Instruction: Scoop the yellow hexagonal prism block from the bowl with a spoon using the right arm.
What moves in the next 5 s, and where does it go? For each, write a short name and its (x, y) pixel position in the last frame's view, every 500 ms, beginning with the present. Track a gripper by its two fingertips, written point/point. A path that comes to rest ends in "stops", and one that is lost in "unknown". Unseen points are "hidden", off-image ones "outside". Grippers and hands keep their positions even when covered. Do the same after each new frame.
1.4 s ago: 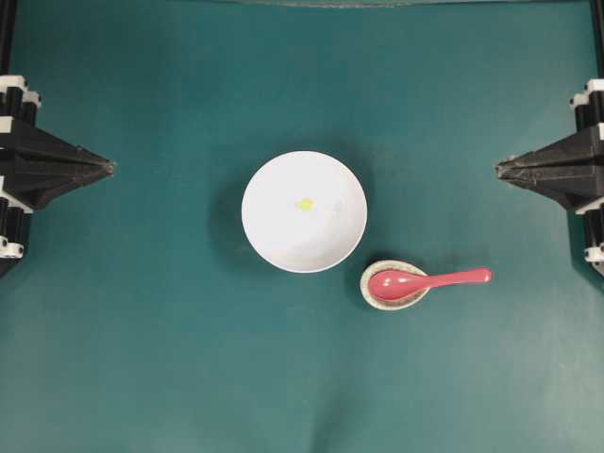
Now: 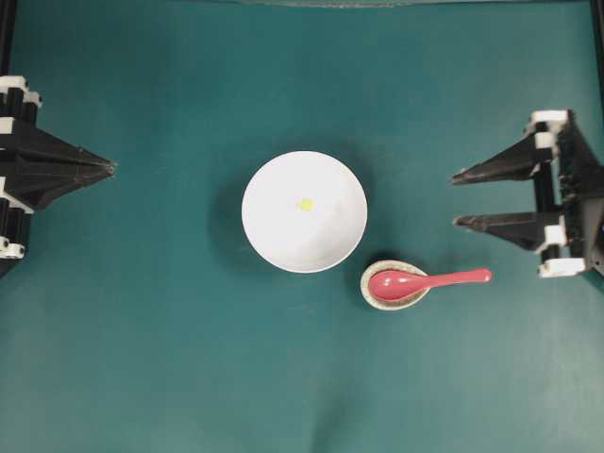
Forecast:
right gripper: (452, 180)/(454, 221) (443, 212)/(445, 250) (434, 245)/(437, 279) (430, 262)/(432, 295) (432, 267)/(433, 290) (432, 272)/(433, 290) (431, 275)/(432, 291) (430, 272)/(431, 289) stops

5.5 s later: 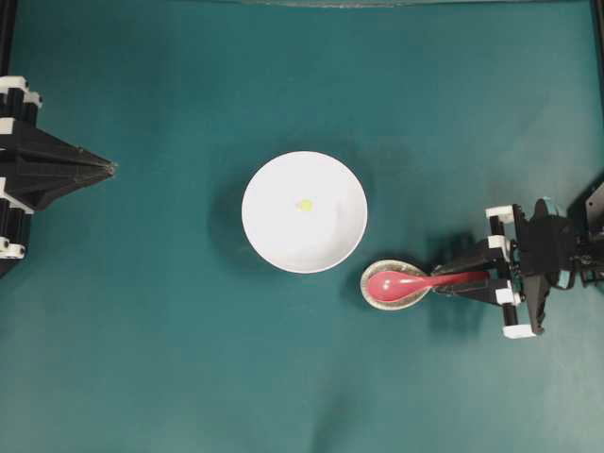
red spoon: (421, 283) (428, 286) (411, 256) (381, 226) (358, 205) (351, 204) (345, 206) (340, 207) (326, 208) (315, 205) (306, 201)
yellow hexagonal block: (305, 205) (305, 205) (305, 205) (305, 205) (305, 205) (305, 205) (304, 205) (302, 206) (290, 207) (274, 207) (268, 202)
right gripper: (432, 273)/(433, 289) (444, 272)/(445, 292) (435, 245)/(436, 261) (403, 214)/(402, 230) (378, 194)/(375, 209) (367, 194)/(366, 208) (362, 196)/(360, 210) (356, 197)/(354, 210) (341, 198)/(340, 211) (329, 195)/(326, 209) (321, 192)/(318, 205)

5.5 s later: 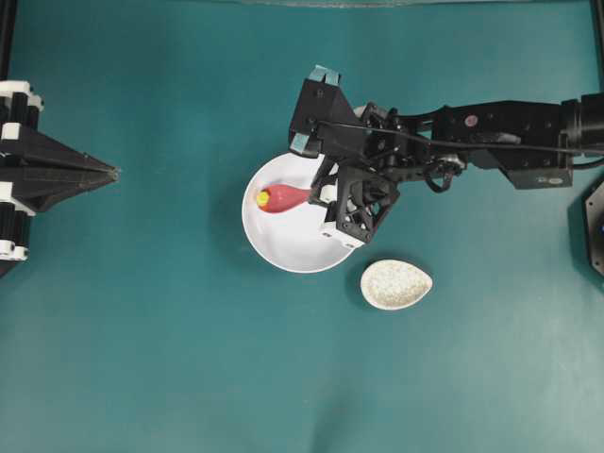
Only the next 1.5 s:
red spoon: (297, 197) (307, 191) (317, 184) (327, 177)
yellow hexagonal block: (262, 197) (274, 190) (286, 183) (297, 176)
right gripper: (312, 189)/(310, 202) (327, 182)/(324, 197) (341, 174)/(339, 191) (355, 167)/(353, 186)

